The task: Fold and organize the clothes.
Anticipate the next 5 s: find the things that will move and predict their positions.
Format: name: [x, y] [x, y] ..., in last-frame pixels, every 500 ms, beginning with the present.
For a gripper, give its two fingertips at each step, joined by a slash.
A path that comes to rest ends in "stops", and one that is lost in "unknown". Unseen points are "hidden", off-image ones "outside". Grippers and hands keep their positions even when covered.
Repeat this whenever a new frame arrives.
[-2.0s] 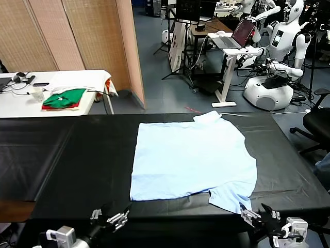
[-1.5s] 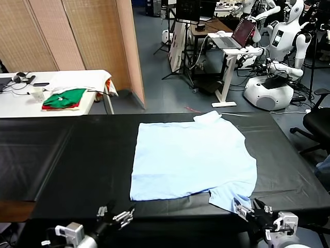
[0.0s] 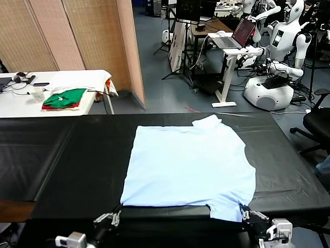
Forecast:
light blue T-shirt: [190, 168] [189, 163] [188, 159] [187, 156] [188, 155] [188, 154] [188, 154] [187, 155] [183, 158] [178, 163] [173, 169]
robot's left gripper: [121, 205]/[123, 205] [124, 192]/[126, 192] [124, 167]/[126, 167] [127, 162]/[129, 163] [130, 159]/[132, 159] [122, 172]/[141, 176] [124, 179]/[143, 182] [129, 179]/[141, 181] [127, 180]/[129, 181] [110, 191]/[113, 191] [103, 198]/[109, 199]
robot's right gripper: [238, 205]/[236, 205] [236, 179]/[234, 179] [227, 160]/[226, 160] [229, 157]/[228, 157] [235, 159]/[221, 160] [250, 169]/[230, 170] [259, 173]/[241, 172] [252, 174]/[245, 173] [243, 178]/[241, 178] [239, 187]/[237, 187] [244, 191]/[227, 194]

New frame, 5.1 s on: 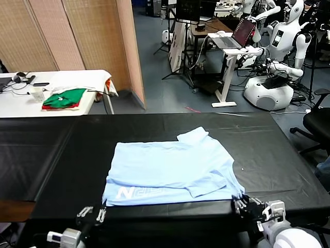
light blue T-shirt: [172, 171] [172, 171] [172, 171] [172, 171] [172, 171] [172, 171] [172, 169] [174, 172] [174, 177] [174, 181] [174, 181]
robot's left gripper: [98, 197]/[110, 199] [94, 167]/[115, 168] [103, 145]/[121, 145] [109, 142]/[126, 141] [112, 143]/[126, 143] [121, 144]/[122, 144] [119, 139]/[121, 139] [115, 147]/[116, 148] [119, 165]/[121, 166] [116, 177]/[118, 178] [109, 175]/[121, 179]
robot's right gripper: [245, 188]/[224, 191] [242, 147]/[221, 150] [225, 129]/[207, 132] [218, 128]/[202, 130] [211, 131]/[203, 132] [207, 131]/[206, 132] [210, 124]/[209, 125] [217, 135]/[216, 135] [223, 155]/[221, 155] [224, 166]/[222, 166] [234, 165]/[214, 169]

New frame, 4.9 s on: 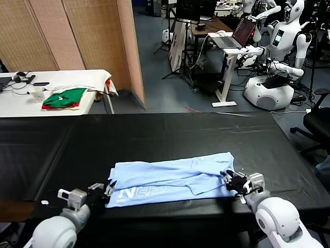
light blue T-shirt: [174, 181] [174, 181] [174, 181] [174, 181] [174, 179] [173, 175] [173, 175] [173, 175] [174, 175] [163, 175] [137, 173]
robot's left gripper: [113, 178]/[120, 181] [107, 162]/[126, 164] [112, 162]/[130, 162] [114, 164]/[128, 164] [119, 162]/[121, 162] [119, 155]/[121, 155] [102, 160]/[121, 161] [105, 173]/[124, 172] [115, 175]/[125, 174] [105, 168]/[107, 169] [86, 158]/[89, 159]
robot's right gripper: [230, 167]/[216, 171] [240, 153]/[220, 154] [241, 152]/[222, 152] [239, 154]/[222, 154] [231, 150]/[230, 150] [230, 151]/[222, 151] [244, 154]/[224, 154] [247, 158]/[227, 158] [246, 156]/[225, 156] [248, 157]/[227, 157] [244, 162]/[224, 161]

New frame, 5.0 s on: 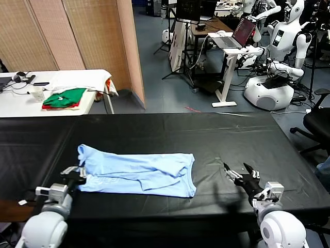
light blue T-shirt: [137, 173] [153, 174] [159, 174] [162, 174] [163, 174] [163, 174] [163, 174] [163, 174] [163, 174] [152, 174] [110, 169]
robot's left gripper: [86, 158]/[89, 159] [138, 158]/[141, 158] [169, 162]/[171, 162] [179, 160]/[181, 160] [183, 164]/[189, 164] [158, 153]/[176, 152] [121, 159]/[140, 159] [122, 164]/[140, 163] [130, 168]/[145, 165] [135, 166]/[137, 165] [88, 157]/[91, 157]
robot's right gripper: [244, 162]/[224, 161] [251, 174]/[230, 172] [256, 176]/[235, 174] [253, 177]/[232, 175] [249, 173]/[228, 172] [225, 164]/[205, 167] [201, 165]/[182, 173] [210, 157]/[191, 161] [214, 155]/[194, 159] [217, 157]/[196, 160] [222, 163]/[202, 165]

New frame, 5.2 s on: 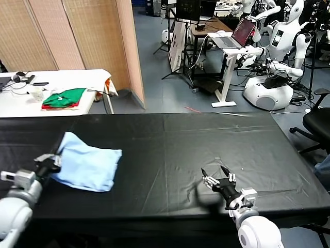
light blue T-shirt: [86, 165] [105, 167] [123, 170] [138, 172] [138, 172] [149, 171] [168, 171] stops
robot's left gripper: [67, 147]/[69, 148] [84, 145]/[87, 145] [146, 156]/[148, 156] [149, 151]/[168, 153] [128, 153]/[149, 157] [111, 154]/[132, 156] [106, 155]/[127, 157] [107, 156]/[128, 157] [99, 168]/[121, 170] [93, 186]/[115, 187] [91, 191]/[114, 193]
robot's right gripper: [221, 164]/[201, 166] [222, 166]/[202, 169] [218, 164]/[198, 166] [199, 169]/[181, 170] [176, 173]/[159, 174] [166, 175]/[164, 176] [197, 168]/[195, 168] [221, 165]/[202, 167] [245, 162]/[223, 165] [253, 194]/[227, 194] [250, 205]/[224, 205]

